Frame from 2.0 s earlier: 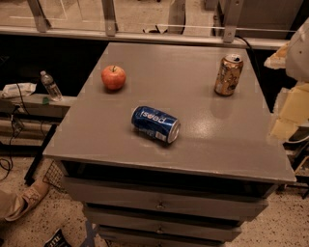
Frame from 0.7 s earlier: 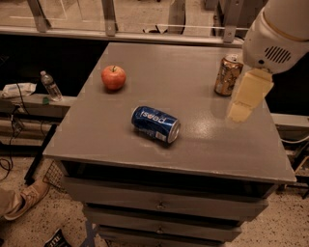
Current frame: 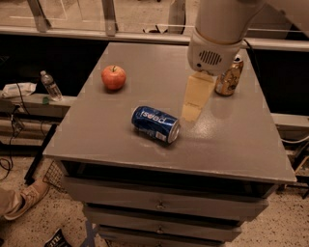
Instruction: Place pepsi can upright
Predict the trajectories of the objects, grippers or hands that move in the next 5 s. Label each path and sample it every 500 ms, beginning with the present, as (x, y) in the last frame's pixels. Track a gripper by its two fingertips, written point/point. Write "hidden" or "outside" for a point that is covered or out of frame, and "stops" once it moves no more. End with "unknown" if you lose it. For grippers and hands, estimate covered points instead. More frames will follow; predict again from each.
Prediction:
blue Pepsi can: (156, 124) (156, 124) (156, 124) (156, 124) (156, 124) (156, 124) (156, 124) (154, 126) (153, 121) (157, 112) (165, 103)
robot gripper: (187, 125)/(205, 77) (164, 128)/(182, 82) (148, 131)/(166, 90) (143, 134)/(164, 94) (138, 136)/(161, 98) (134, 139)/(158, 102) (132, 141)/(154, 105) (138, 137)/(149, 117) (137, 131)/(148, 112) (139, 121)/(150, 102) (147, 110)/(157, 91)

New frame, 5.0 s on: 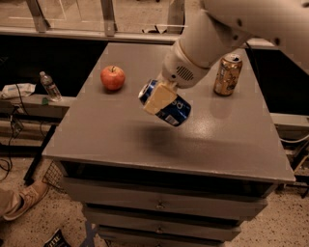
blue Pepsi can: (165, 103) (171, 99) (174, 97) (173, 101) (173, 105) (173, 109) (174, 112) (175, 113) (174, 114) stops
robot gripper: (147, 110)/(157, 91) (154, 104)/(163, 83) (158, 100)/(167, 80) (159, 103)/(167, 83) (160, 106)/(169, 87) (161, 110)/(170, 90) (162, 112)/(172, 93) (163, 114)/(173, 94) (162, 115)/(173, 95) (160, 117)/(171, 95) (160, 128)/(175, 90)

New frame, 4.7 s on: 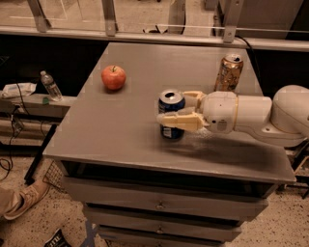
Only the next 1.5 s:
robot gripper: (158, 119)/(171, 95) (161, 132)/(177, 88) (174, 136)/(192, 83) (193, 133)/(211, 80)

